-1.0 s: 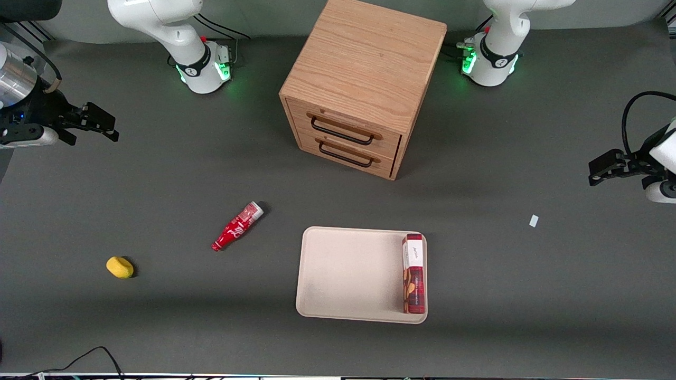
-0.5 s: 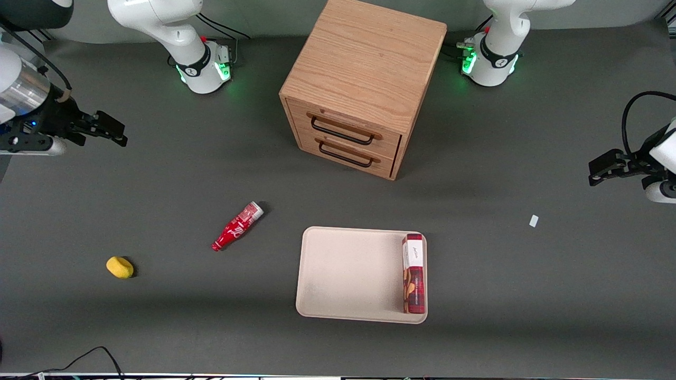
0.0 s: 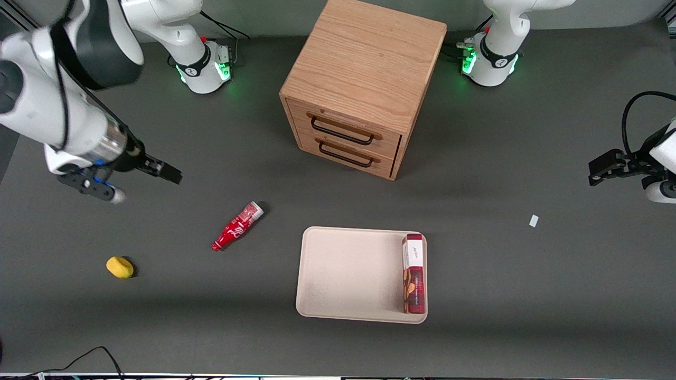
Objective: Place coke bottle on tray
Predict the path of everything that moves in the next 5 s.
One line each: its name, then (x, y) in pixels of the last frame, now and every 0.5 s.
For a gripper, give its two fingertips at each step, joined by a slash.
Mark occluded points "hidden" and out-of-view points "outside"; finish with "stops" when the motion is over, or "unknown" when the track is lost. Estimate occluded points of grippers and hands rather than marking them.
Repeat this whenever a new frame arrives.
red coke bottle: (238, 226) (238, 226) (238, 226) (238, 226) (242, 229) (263, 244) (283, 259) (304, 272) (315, 270) stops
gripper: (147, 168)/(178, 180) (199, 200)/(222, 218) (227, 212)/(245, 230) (231, 217)/(248, 234) (235, 223)/(246, 232) (231, 235)/(244, 245) (255, 246)/(273, 252) (296, 270)/(314, 268) (306, 267)/(323, 266) (304, 269)/(327, 266) (302, 269)/(330, 267)

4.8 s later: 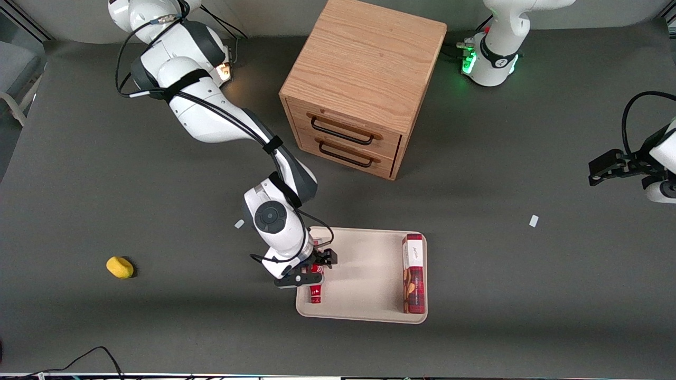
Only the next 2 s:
gripper: (301, 269)/(330, 266) (297, 276)/(326, 273) (230, 259)/(265, 261) (151, 191)/(190, 194) (99, 168)/(138, 171)

